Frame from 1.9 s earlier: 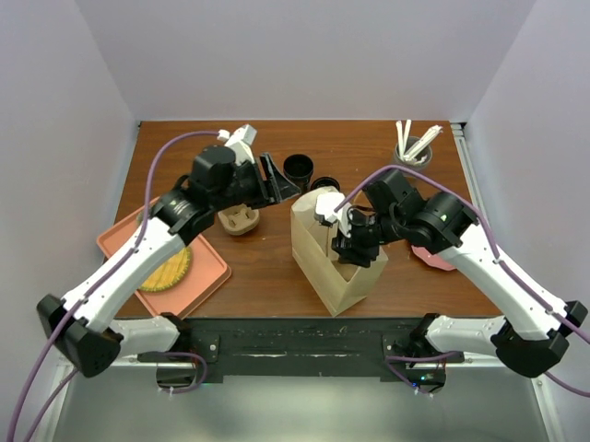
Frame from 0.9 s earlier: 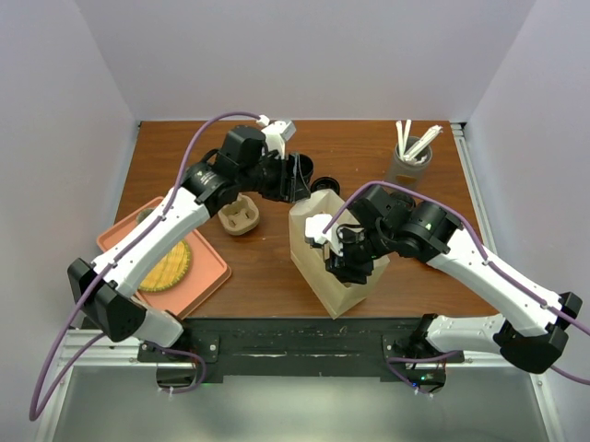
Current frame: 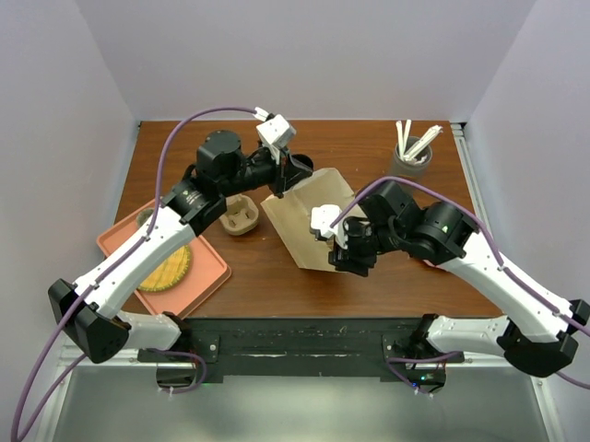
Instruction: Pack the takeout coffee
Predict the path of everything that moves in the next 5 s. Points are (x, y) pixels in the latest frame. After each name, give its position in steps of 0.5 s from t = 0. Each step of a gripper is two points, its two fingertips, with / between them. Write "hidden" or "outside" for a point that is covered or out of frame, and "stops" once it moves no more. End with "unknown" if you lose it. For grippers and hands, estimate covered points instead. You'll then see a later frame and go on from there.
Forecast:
brown paper bag: (315, 221) (318, 228) (352, 266) (354, 263) (355, 260) (357, 258) (356, 258) (354, 261) (339, 278) (351, 271) (345, 271)
robot's left gripper: (311, 171)/(311, 171) (314, 183)/(314, 183) (306, 180)/(310, 184) (301, 155)/(316, 163) (350, 148)/(359, 158) (327, 139)/(342, 150) (307, 166)/(321, 175) (317, 141)/(331, 156) (346, 160)/(350, 176) (342, 194)/(347, 209) (344, 203)/(346, 210)
robot's right gripper: (337, 270)/(338, 249) (340, 255)/(342, 236) (348, 239)/(352, 219) (347, 241)/(352, 221) (341, 244)/(344, 224) (326, 232)/(334, 208) (314, 228)/(323, 205) (320, 246)/(323, 227) (326, 266)/(324, 253) stops

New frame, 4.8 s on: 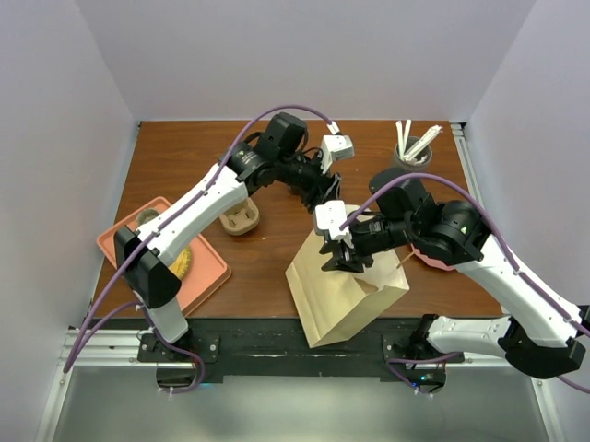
brown paper bag: (347, 276) (340, 262) (380, 265) (370, 270) (352, 269) (350, 260) (343, 258) (348, 259) (359, 260) (352, 256) (350, 255)
pulp cup carrier: hidden hidden hidden (320, 276) (321, 274) (326, 260) (327, 254) (328, 259) (337, 261) (334, 253) (333, 250)
robot's left gripper: (338, 199)/(343, 214) (349, 190)/(349, 190) (324, 160)/(324, 160) (339, 146)/(347, 160) (300, 142)/(314, 152) (255, 197)/(273, 197) (260, 216)/(277, 211) (267, 209)/(284, 205) (269, 209)/(286, 205) (280, 223)/(297, 220) (288, 218)/(305, 213)
robot's right gripper: (322, 268)/(320, 253) (324, 257)/(325, 235) (343, 249)/(358, 218) (334, 264)/(338, 234) (312, 260)/(314, 231) (302, 233)/(318, 213) (304, 220)/(328, 209) (309, 224)/(336, 213) (312, 225)/(339, 215) (307, 228)/(333, 221) (304, 226)/(330, 219)

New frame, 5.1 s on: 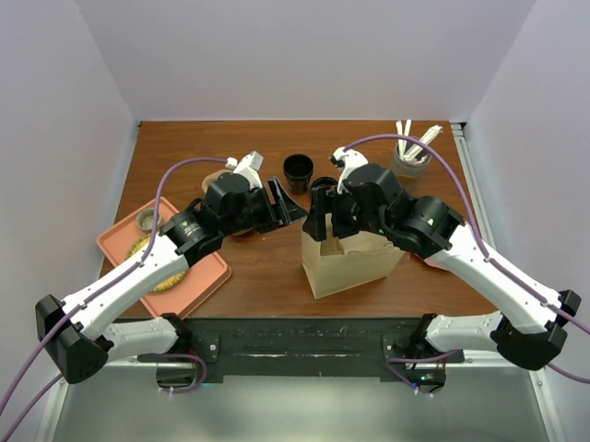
pulp cup carrier: (333, 250) (333, 252) (330, 260) (327, 266) (323, 260) (323, 258) (323, 257) (325, 256) (327, 254) (324, 249) (324, 249)
robot's left gripper: (290, 217)/(306, 213) (294, 216)/(306, 213) (294, 216)/(306, 214) (292, 208)/(305, 206) (282, 207)/(298, 204) (282, 222)/(299, 216) (288, 225)/(304, 219) (299, 229)/(301, 229) stops
robot's right gripper: (304, 227)/(331, 219) (306, 235)/(331, 226) (306, 245)/(330, 236) (302, 240)/(320, 232) (308, 236)/(328, 232) (307, 234)/(327, 230) (307, 235)/(327, 232) (309, 238)/(329, 234) (313, 256)/(330, 251) (317, 273)/(331, 266) (316, 272)/(331, 267)

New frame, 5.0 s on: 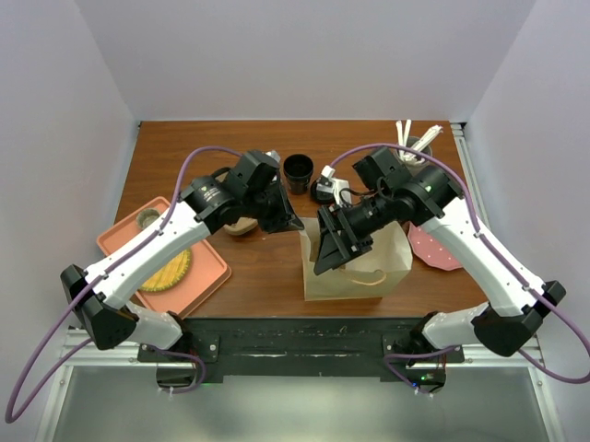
brown paper bag: (355, 259) (356, 258) (357, 257) (356, 255) (354, 254) (335, 272) (321, 278) (313, 273) (313, 264) (311, 259) (311, 258)
pulp cup carrier: (324, 249) (325, 247) (326, 247) (327, 246) (327, 248) (324, 260) (317, 264) (312, 263) (309, 258) (308, 254) (307, 252)
robot's left gripper: (302, 226)/(302, 226) (303, 224)/(303, 224) (304, 223)/(304, 223) (304, 222)/(304, 222) (303, 218)/(303, 218) (302, 216)/(302, 216) (301, 215)/(301, 215) (296, 211)/(296, 211) (299, 206)/(299, 206) (291, 205)/(291, 205) (284, 206)/(284, 206)
robot's right gripper: (316, 271)/(331, 267) (317, 275)/(329, 273) (317, 275)/(332, 273) (322, 275)/(331, 274) (327, 282)/(337, 283) (312, 265)/(318, 270) (302, 255)/(308, 262) (302, 226)/(306, 226) (307, 229)/(313, 222) (333, 225)/(345, 225) (352, 261)/(365, 265)

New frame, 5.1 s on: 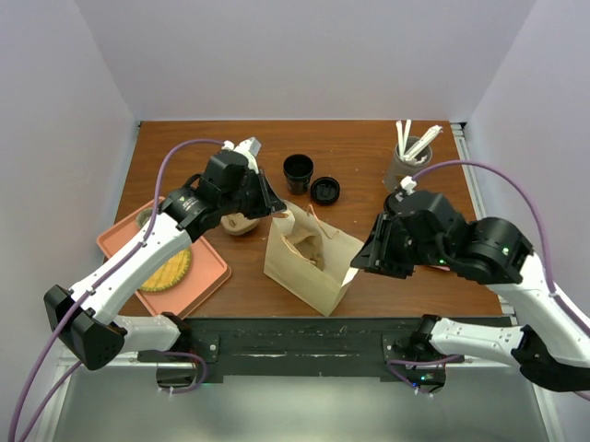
brown paper bag: (312, 258) (308, 255) (303, 254) (303, 251) (306, 242) (311, 237) (316, 232) (321, 227) (330, 219) (332, 215) (332, 212)
pulp cup carrier: (307, 252) (304, 250) (301, 248) (301, 246) (301, 239) (308, 236) (316, 233) (324, 229) (329, 223) stops
robot's left gripper: (284, 206)/(284, 206) (285, 206)/(285, 206) (275, 203)/(285, 203) (266, 211)/(279, 215) (276, 211)/(276, 211) (273, 206)/(273, 206) (276, 204)/(276, 204) (281, 205)/(281, 205) (282, 199)/(283, 199) (289, 194)/(302, 199) (295, 190)/(295, 190)
robot's right gripper: (352, 262)/(364, 266) (350, 264)/(357, 267) (344, 258)/(360, 261) (341, 249)/(361, 253) (353, 253)/(353, 253) (356, 230)/(356, 230) (357, 234)/(357, 234) (364, 221)/(364, 221) (376, 220)/(376, 220) (376, 227)/(376, 227) (375, 227)/(375, 227)

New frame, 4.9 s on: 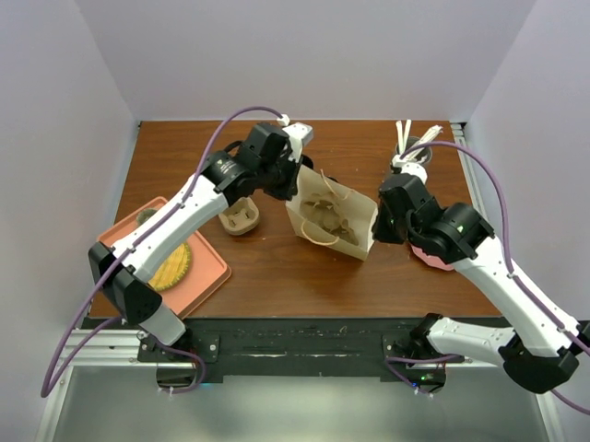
brown paper bag: (331, 213) (338, 209) (337, 218) (336, 227) (336, 235) (341, 234) (345, 227) (344, 225) (344, 228) (344, 231) (336, 234)
pulp cup carrier: (328, 217) (332, 226) (334, 231) (336, 236) (337, 241) (336, 239) hidden hidden hidden (341, 241) (337, 240)
robot's left gripper: (296, 191)/(296, 191) (294, 192)/(294, 192) (288, 222)/(288, 222) (295, 211)/(295, 211) (298, 208)/(298, 208) (298, 208)/(298, 208) (300, 211)/(300, 211) (299, 220)/(299, 220) (299, 220)/(299, 220) (297, 226)/(297, 226) (292, 233)/(292, 233)
robot's right gripper: (375, 227)/(375, 227) (383, 215)/(383, 215) (374, 232)/(381, 232) (345, 196)/(352, 190) (304, 231)/(306, 223) (317, 223)/(318, 213) (324, 241)/(319, 220) (319, 241)/(315, 223) (318, 238)/(314, 221) (312, 228)/(312, 228) (320, 216)/(320, 216)

